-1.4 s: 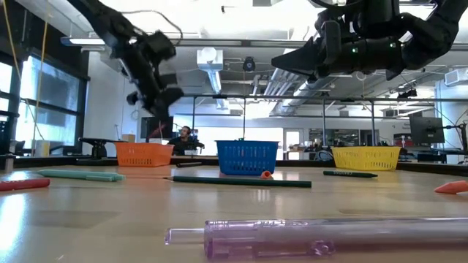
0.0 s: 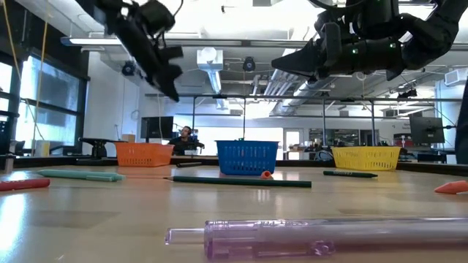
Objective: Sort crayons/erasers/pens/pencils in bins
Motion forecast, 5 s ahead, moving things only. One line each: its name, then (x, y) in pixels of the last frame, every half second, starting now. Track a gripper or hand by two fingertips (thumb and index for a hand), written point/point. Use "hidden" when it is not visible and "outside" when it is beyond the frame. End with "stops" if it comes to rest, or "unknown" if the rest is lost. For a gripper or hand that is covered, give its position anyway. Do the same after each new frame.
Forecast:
mint green pen: (81, 175) (81, 175) (81, 175) (87, 172) (116, 158) (144, 144) (162, 135) hidden hidden hidden hidden
robot's left gripper: (177, 100)/(178, 100) (157, 100)/(157, 100) (105, 121)/(94, 119) (93, 161)/(75, 162) (79, 184)/(69, 185) (126, 156)/(125, 156) (186, 116)/(186, 116) (234, 117)/(234, 118) (248, 135)/(248, 135) (247, 137)/(245, 138) (247, 137)/(243, 140)

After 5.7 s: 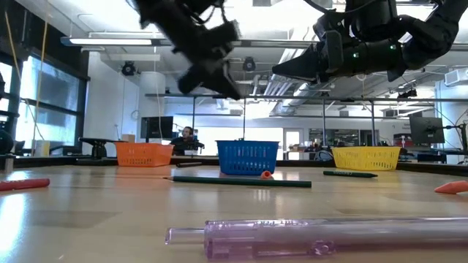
coral pen: (455, 188) (455, 188) (455, 188) (455, 188) (455, 188) (450, 185) (380, 151) (311, 117) (260, 111) (250, 137) hidden
robot's left gripper: (239, 97)/(239, 98) (212, 94)/(212, 94) (189, 85)/(189, 85) (182, 89)/(182, 89) stops
robot's right gripper: (272, 71)/(272, 71) (273, 79)/(273, 79) (269, 93)/(269, 93) (305, 100)/(305, 100) (436, 137)/(432, 142) outside outside (318, 110)/(318, 110) (258, 113)/(258, 113) (252, 148)/(252, 148) (251, 153)/(252, 153)

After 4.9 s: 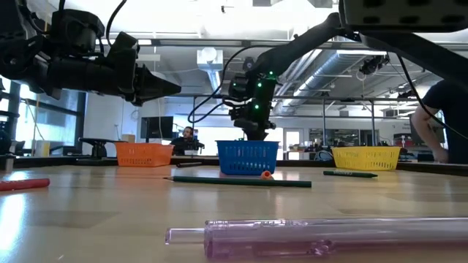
hand on the right: (445, 160)/(439, 163) outside (427, 159)/(418, 162) outside outside outside outside outside outside outside outside
robot's left gripper: (181, 90)/(181, 90) (181, 90)/(181, 90) (181, 91)/(181, 91) (181, 92)/(181, 92) (181, 92)/(181, 92) (185, 107)/(185, 107) (180, 128)/(180, 128) (134, 106)/(134, 106) (11, 96)/(11, 96) outside outside
robot's right gripper: (252, 153)/(252, 153) (251, 145)/(253, 145) (240, 116)/(240, 116) (234, 129)/(234, 129) (275, 99)/(275, 99) (309, 93)/(309, 93) (310, 91)/(310, 91) (312, 99)/(312, 99) stops

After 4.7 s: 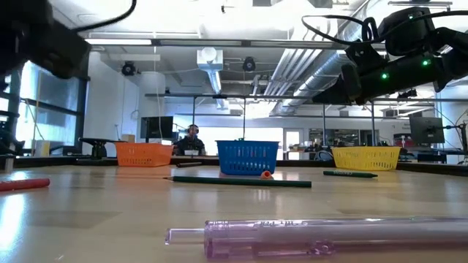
red crayon: (20, 185) (20, 185) (20, 185) (22, 185) (38, 169) (104, 131) hidden hidden hidden hidden hidden
robot's left gripper: outside outside outside outside (20, 173)/(20, 173) (122, 121)/(122, 121) (161, 115)/(162, 115) (166, 117)/(166, 117) (169, 140)/(169, 140) (161, 150)/(161, 150) (156, 145)/(160, 146)

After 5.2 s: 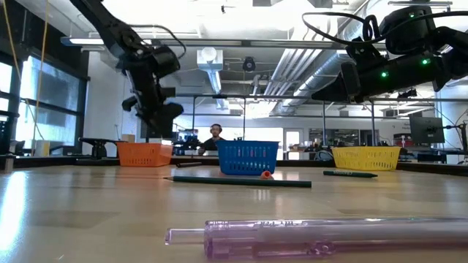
pink pencil: hidden hidden hidden hidden hidden hidden hidden hidden (445, 155) (357, 105) (347, 116)
robot's left gripper: (159, 133)/(163, 134) (184, 113)/(184, 113) (187, 92)/(187, 92) stops
robot's right gripper: (311, 98)/(311, 98) (311, 98)/(311, 98) (307, 105)/(307, 105) (369, 117)/(369, 117) outside outside outside outside outside (326, 85)/(326, 85) (335, 110)/(335, 110)

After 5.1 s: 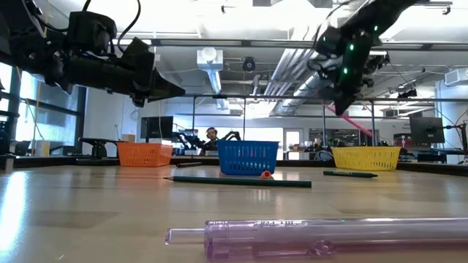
pink pencil: (350, 121) (349, 139) hidden hidden hidden hidden hidden hidden hidden hidden hidden
yellow basket: (366, 158) (366, 158) (365, 158) (365, 158) (365, 158) (365, 158) (365, 158) (365, 158) (364, 158) (361, 158) (356, 158)
robot's right gripper: (338, 115)/(339, 115) (342, 139)/(342, 139) (344, 143)/(344, 143) (348, 152)/(350, 151) (346, 136)/(349, 134) (377, 147)/(377, 147) (351, 146)/(351, 146) (341, 134)/(341, 134) (347, 148)/(347, 148) (343, 152)/(343, 152) (340, 153)/(340, 153)

